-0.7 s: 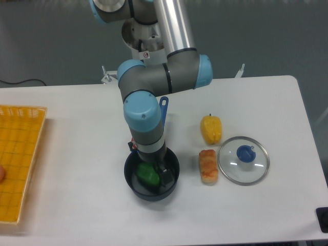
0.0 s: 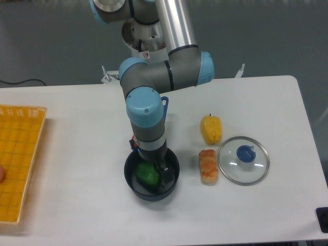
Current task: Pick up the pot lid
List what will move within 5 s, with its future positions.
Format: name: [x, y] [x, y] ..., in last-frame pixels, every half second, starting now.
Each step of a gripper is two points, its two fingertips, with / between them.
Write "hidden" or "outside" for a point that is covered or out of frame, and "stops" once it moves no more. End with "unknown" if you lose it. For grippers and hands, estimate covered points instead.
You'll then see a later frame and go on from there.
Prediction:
gripper: [165, 184]/[149, 161] [176, 177]/[157, 156] [187, 175]/[166, 156] [222, 167]/[202, 147] [237, 163]/[218, 143] [246, 163]/[226, 143] [249, 166]/[232, 145] [252, 166]/[236, 145] [253, 166]/[238, 146] [250, 164]/[238, 148] [248, 162]/[239, 150]

